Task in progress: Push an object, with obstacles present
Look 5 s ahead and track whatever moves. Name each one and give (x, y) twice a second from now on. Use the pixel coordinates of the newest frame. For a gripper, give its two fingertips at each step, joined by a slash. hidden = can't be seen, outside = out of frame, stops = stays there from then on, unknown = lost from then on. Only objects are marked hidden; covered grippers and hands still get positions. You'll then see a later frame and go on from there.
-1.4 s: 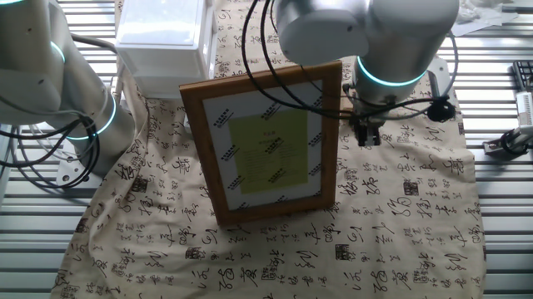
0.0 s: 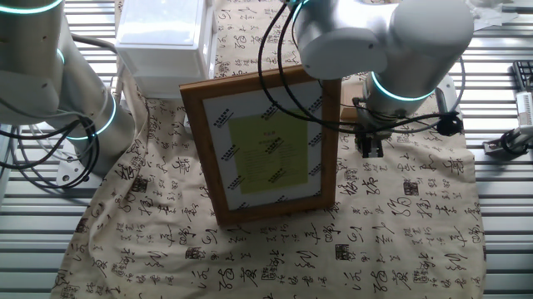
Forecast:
gripper: (359, 145)/(359, 145) (359, 145)/(359, 145) (358, 145)/(358, 145) (359, 145)/(359, 145) (358, 145)/(358, 145) (363, 144)/(363, 144) (365, 139)/(365, 139) (367, 128)/(367, 128) (369, 117)/(369, 117) (371, 109)/(371, 109) (372, 100)/(372, 100)

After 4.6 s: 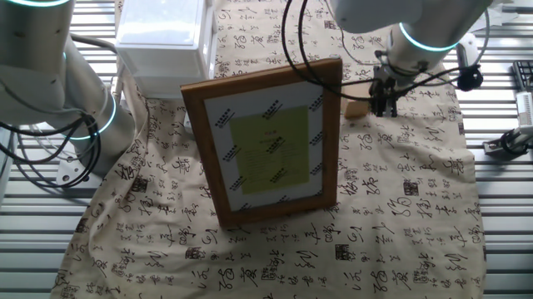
wooden picture frame: (269, 144) (272, 142) (275, 140) (282, 135) (286, 132) (286, 132) (287, 131) (290, 127) stops
small wooden block: (355, 98) (354, 94) (352, 88) (346, 80) stops
gripper: (372, 107)/(372, 107) (372, 98)/(372, 98) (370, 90)/(370, 90) (368, 76)/(368, 76) (369, 78)/(369, 78) (376, 96)/(376, 96) (374, 94)/(374, 94) (368, 82)/(368, 82) (364, 74)/(364, 74) (376, 88)/(376, 88) (378, 102)/(378, 102)

